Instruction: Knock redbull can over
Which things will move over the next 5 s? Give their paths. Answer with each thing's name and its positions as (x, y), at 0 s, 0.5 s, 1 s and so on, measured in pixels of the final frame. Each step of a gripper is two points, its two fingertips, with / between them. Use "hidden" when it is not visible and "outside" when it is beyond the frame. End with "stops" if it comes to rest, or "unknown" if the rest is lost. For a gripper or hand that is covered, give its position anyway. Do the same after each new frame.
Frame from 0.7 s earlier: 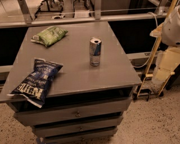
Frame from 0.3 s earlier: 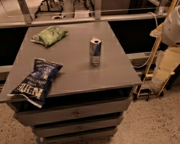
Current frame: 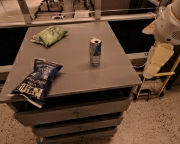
blue and silver Red Bull can: (95, 51) (95, 51) (95, 51) (95, 51) (95, 51) (95, 51) (96, 51) (96, 48) (95, 42) (94, 35) (95, 36)
robot gripper with beige fingers: (147, 76)/(143, 31) (127, 67)/(128, 29) (107, 58)/(113, 26) (93, 52)/(103, 26) (92, 53)/(104, 30) (92, 52)/(100, 36) (92, 52)/(98, 42) (93, 51)/(97, 43) (93, 44)/(97, 36) (92, 37)/(95, 29) (92, 40)/(95, 32)

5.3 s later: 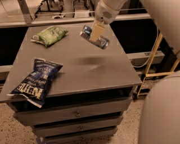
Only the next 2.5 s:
blue and silver Red Bull can: (95, 37) (81, 48) (74, 51) (71, 52) (68, 53) (68, 55)
robot gripper with beige fingers: (92, 41)/(94, 34) (79, 52)/(81, 44) (72, 55)/(73, 47) (69, 57)/(70, 47) (68, 61)/(67, 43) (76, 71)/(67, 39)

